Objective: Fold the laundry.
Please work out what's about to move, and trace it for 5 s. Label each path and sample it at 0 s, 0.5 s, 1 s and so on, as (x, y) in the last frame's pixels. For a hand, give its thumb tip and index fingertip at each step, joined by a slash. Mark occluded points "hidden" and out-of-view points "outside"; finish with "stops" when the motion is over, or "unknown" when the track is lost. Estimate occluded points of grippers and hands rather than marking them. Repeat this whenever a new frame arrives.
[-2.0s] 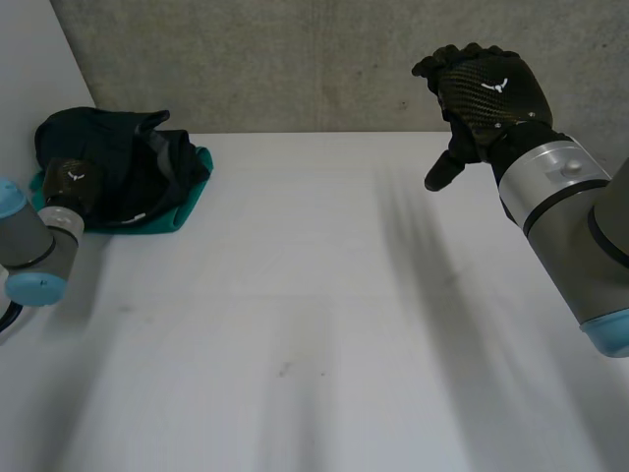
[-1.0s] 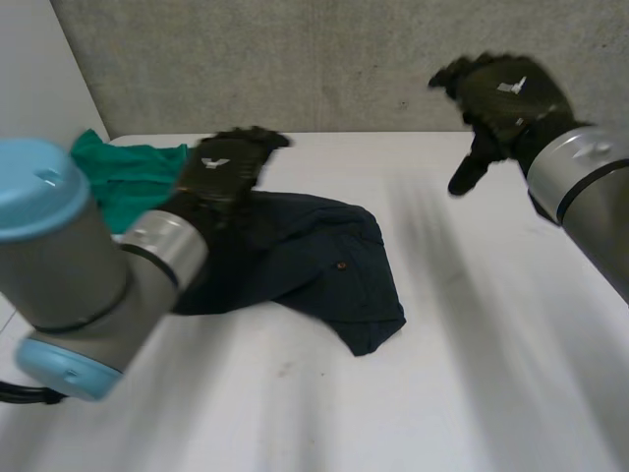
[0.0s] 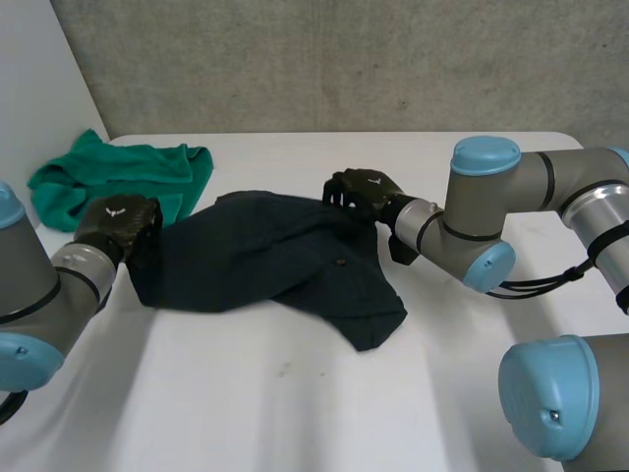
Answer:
dark navy shorts: (273, 259) (303, 153) (319, 270) (310, 64) (290, 213) (303, 227) (310, 249) (343, 298) (372, 298) (379, 272) (379, 278)
left robot hand: (145, 264)/(157, 231) (140, 96)/(150, 61) (185, 199)/(200, 169) outside (244, 239)/(259, 169) (246, 246)/(263, 192) (229, 260)/(248, 204) (220, 333)/(244, 282) (248, 278)/(266, 242) (274, 199)/(290, 147) (277, 224)/(303, 139)
right robot hand: (356, 222)/(326, 203) (397, 64)/(379, 41) (440, 222)/(416, 197) outside (437, 284)/(399, 205) (409, 208)/(368, 146) (440, 235)/(407, 191) (496, 323)/(463, 290) (516, 306)/(488, 279) (510, 228)/(491, 180) (515, 251)/(501, 170)

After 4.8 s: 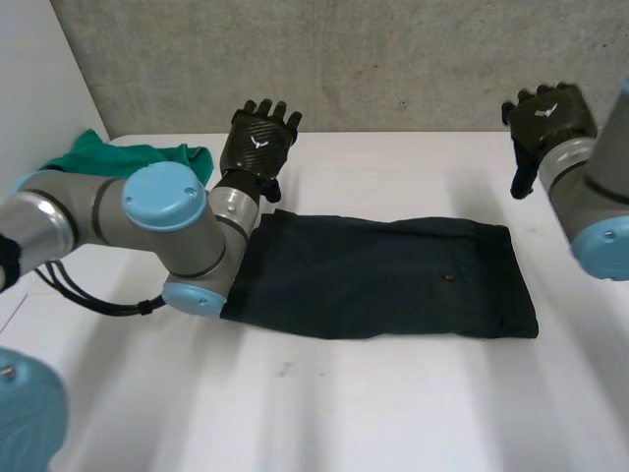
dark navy shorts: (379, 278) (379, 278) (379, 278) (379, 278) (379, 278) (379, 273) (372, 284) (365, 295) stops
left robot hand: (274, 198)/(297, 115) (281, 263)/(312, 176) (279, 268)/(310, 180) (278, 273)/(310, 186) (278, 275)/(309, 187) (276, 272)/(308, 184) (269, 253)/(295, 158) (262, 234)/(283, 133) (307, 267)/(321, 174) (320, 293)/(347, 205) (325, 253)/(379, 140)
right robot hand: (517, 195)/(505, 111) (511, 334)/(494, 258) (556, 297)/(546, 254) (520, 340)/(503, 265) (511, 329)/(492, 272) (521, 311)/(512, 263) (414, 314)/(391, 270) (307, 317)/(269, 277) (404, 284)/(379, 205) (435, 298)/(418, 221) (445, 316)/(436, 228)

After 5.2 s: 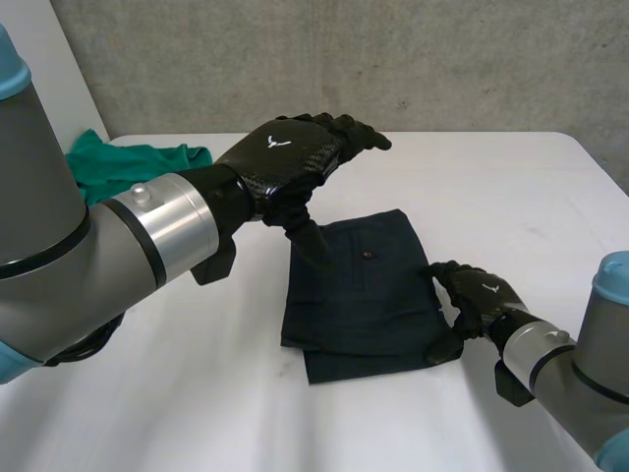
dark navy shorts: (365, 300) (358, 297) (368, 264) (443, 242) (518, 221) (578, 205) stops
left robot hand: (326, 263)/(388, 146) (326, 261)/(386, 148) (323, 260)/(384, 147) (319, 249)/(374, 136) (314, 239)/(365, 125) (272, 217)/(310, 109) (141, 194)/(158, 119) (117, 230)/(136, 181) (113, 238)/(130, 193) (114, 228)/(127, 191) (130, 208)/(142, 181)
right robot hand: (430, 358)/(420, 272) (413, 334)/(404, 269) (429, 258)/(418, 217) outside outside outside (415, 264)/(368, 184) (408, 358)/(351, 280) (411, 365)/(354, 286) (411, 364)/(354, 286) (417, 357)/(361, 278)

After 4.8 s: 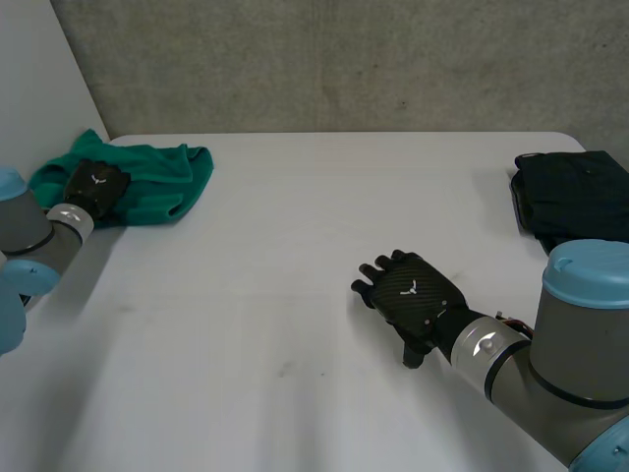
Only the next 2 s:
green cloth: (120, 182) (144, 183) (195, 214) (263, 264) (332, 314)
left robot hand: (114, 213)/(127, 188) (153, 200)/(165, 172) (195, 218)/(210, 183) (239, 257)/(259, 214) (283, 296)/(309, 244)
right robot hand: (411, 365)/(354, 286) (426, 346)/(373, 266) (443, 350)/(393, 272) (463, 370)/(413, 295) (483, 389)/(434, 317)

